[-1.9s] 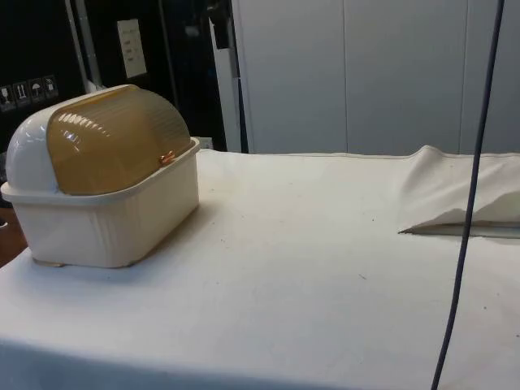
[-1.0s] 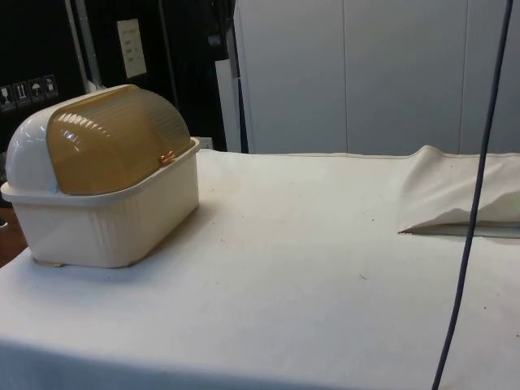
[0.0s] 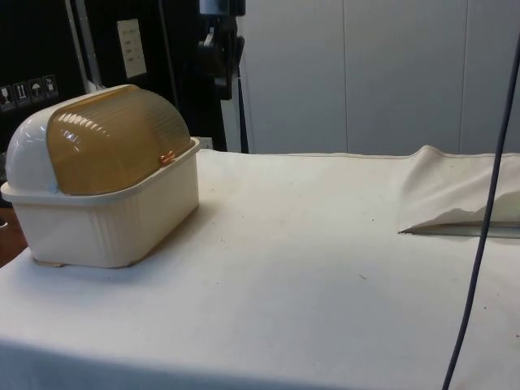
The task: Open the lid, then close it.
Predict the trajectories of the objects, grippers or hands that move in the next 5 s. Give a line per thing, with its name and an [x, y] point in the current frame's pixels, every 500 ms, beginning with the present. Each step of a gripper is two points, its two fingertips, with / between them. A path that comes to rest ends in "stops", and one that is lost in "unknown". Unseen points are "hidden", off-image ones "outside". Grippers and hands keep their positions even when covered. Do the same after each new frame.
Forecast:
translucent amber lid: [116, 140] [116, 140] [116, 140] [116, 140] [116, 140] [116, 140] [116, 140] [113, 137] [107, 133] [101, 128] [93, 126]
black robot gripper: [223, 99]/[226, 96] [218, 128]/[220, 124] [207, 143]/[209, 140] [197, 154]/[200, 150] [190, 156]/[193, 153] [185, 158]/[187, 155] [182, 159]/[184, 156] [176, 153]/[179, 149] [169, 140]/[171, 137] [161, 128]/[164, 124] [147, 113]/[150, 110]

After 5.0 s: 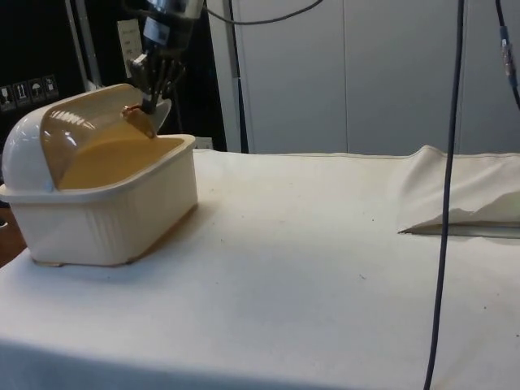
translucent amber lid: [93, 126] [88, 127] [84, 128] [84, 129] [84, 129] [84, 129] [84, 129] [87, 128] [91, 126] [97, 128] [109, 136]
black robot gripper: [147, 113]/[150, 110] [129, 99]/[132, 96] [118, 81]/[121, 78] [107, 76]/[111, 72] [92, 81]/[95, 78] [91, 89]/[94, 86] [92, 93]/[95, 90] [99, 93]/[102, 90] [108, 102]/[111, 99] [120, 118]/[123, 115] [137, 133]/[140, 130]

